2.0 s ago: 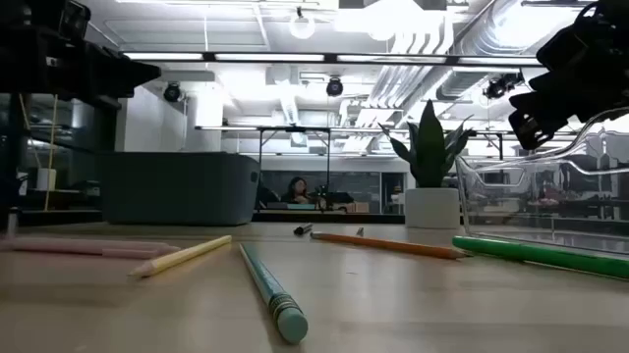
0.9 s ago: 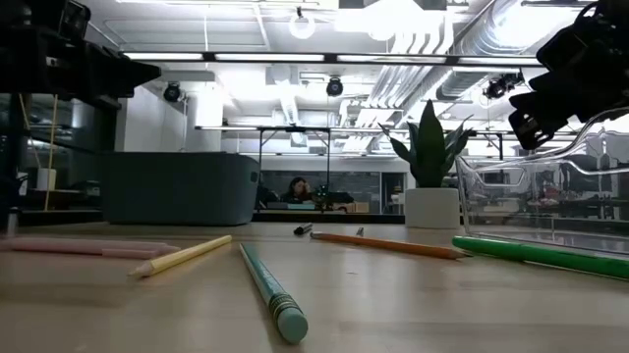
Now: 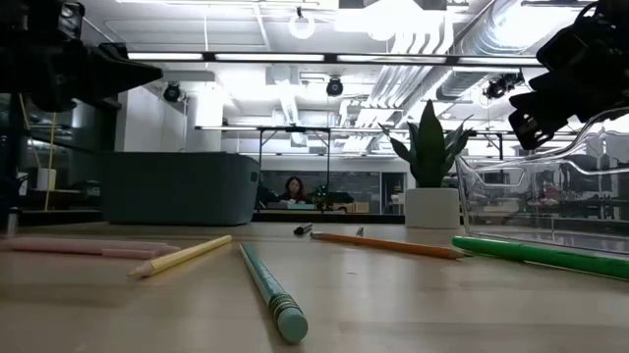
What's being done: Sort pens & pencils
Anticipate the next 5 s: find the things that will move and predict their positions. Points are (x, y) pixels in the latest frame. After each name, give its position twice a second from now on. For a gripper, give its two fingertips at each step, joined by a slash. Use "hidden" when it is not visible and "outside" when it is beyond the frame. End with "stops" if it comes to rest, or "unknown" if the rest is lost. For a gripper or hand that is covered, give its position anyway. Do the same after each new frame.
robot's left gripper: (161, 73)/(161, 73) (158, 46)/(158, 46) (149, 1)/(149, 1) outside outside outside outside outside outside outside (133, 9)/(133, 9)
robot's right gripper: (528, 90)/(511, 104) (526, 83)/(510, 99) (475, 65)/(472, 83) outside/(505, 6) (492, 17)/(485, 33) outside outside outside/(352, 8) (305, 49)/(319, 61) (318, 116)/(333, 119) (335, 150)/(349, 151)

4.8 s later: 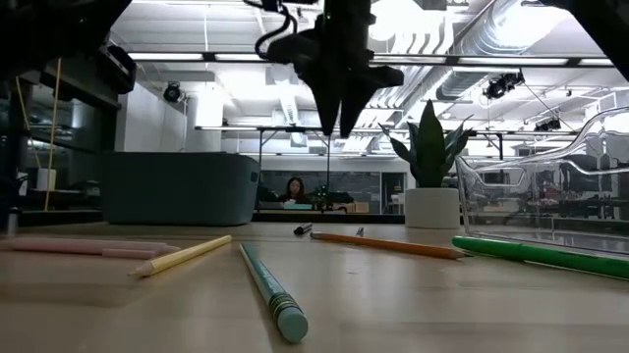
robot's left gripper: outside (122, 17)/(121, 17) (121, 43)/(121, 43) (119, 41)/(119, 41) (114, 38)/(114, 38) stops
robot's right gripper: (331, 138)/(345, 139) (326, 142)/(342, 145) (330, 153)/(346, 154) (338, 185)/(353, 184) (342, 179)/(358, 179) (332, 41)/(347, 49) (347, 32)/(363, 41) (352, 98)/(367, 108) (370, 143)/(387, 150) (374, 168)/(392, 173) (350, 168)/(367, 171)

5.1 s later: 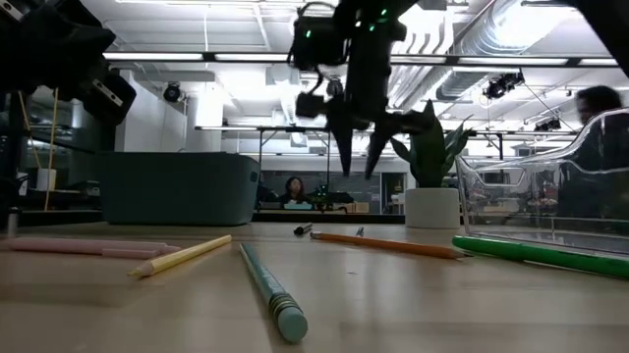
robot's right gripper: (349, 179)/(366, 181) (352, 193)/(369, 194) (348, 212)/(366, 214) (349, 221)/(367, 222) (353, 220)/(370, 222) (348, 225)/(364, 226) (352, 232)/(369, 233) (362, 233)/(379, 233) (366, 233)/(373, 233) (361, 233)/(365, 233) (362, 232)/(362, 232)

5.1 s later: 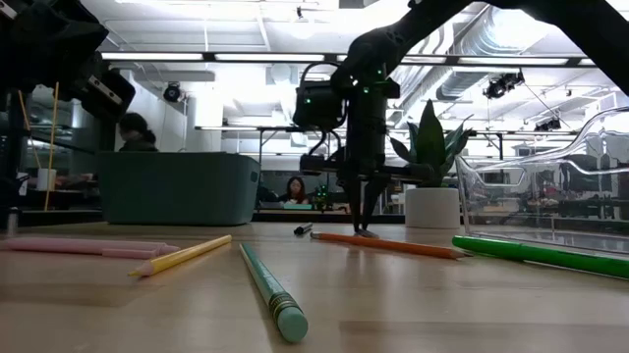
gray pencil: (366, 233) (349, 209) (357, 158) (374, 112) (411, 64) (491, 64) (555, 100) (558, 148) (538, 201) (527, 234) (531, 234)
robot's right gripper: (359, 230)/(359, 230) (342, 206)/(342, 206) (346, 157)/(347, 157) (362, 119)/(363, 119) (391, 62)/(392, 63) (466, 64)/(467, 64) (540, 113)/(541, 113) (537, 130)/(542, 130) (512, 131)/(532, 131) (386, 110)/(403, 121) (361, 129)/(380, 135)

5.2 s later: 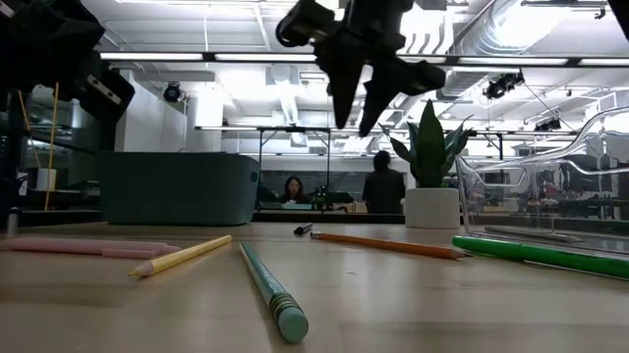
robot's right gripper: (343, 130)/(362, 137) (355, 155)/(376, 160) (383, 198)/(405, 199) (391, 235)/(412, 233) (365, 232)/(385, 232) (343, 229)/(363, 230) (357, 242)/(377, 242) (370, 242)/(386, 241) (365, 242)/(377, 242) (362, 241)/(374, 241) (365, 246)/(377, 246)

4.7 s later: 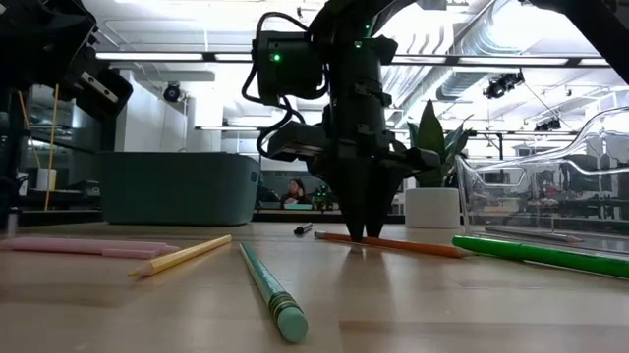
orange pencil: (392, 244) (392, 244) (392, 244) (393, 244) (381, 183) (368, 122) (370, 69) hidden (512, 44) (553, 91) (561, 187)
robot's right gripper: (360, 240)/(372, 240) (362, 246)/(374, 246) (364, 247)/(373, 247) (364, 244)/(366, 244) (320, 205)/(322, 205) (319, 123)/(320, 124) (353, 68)/(354, 68) (366, 22)/(368, 23) (454, 21)/(456, 22) (524, 98)/(526, 98) (545, 151)/(549, 151)

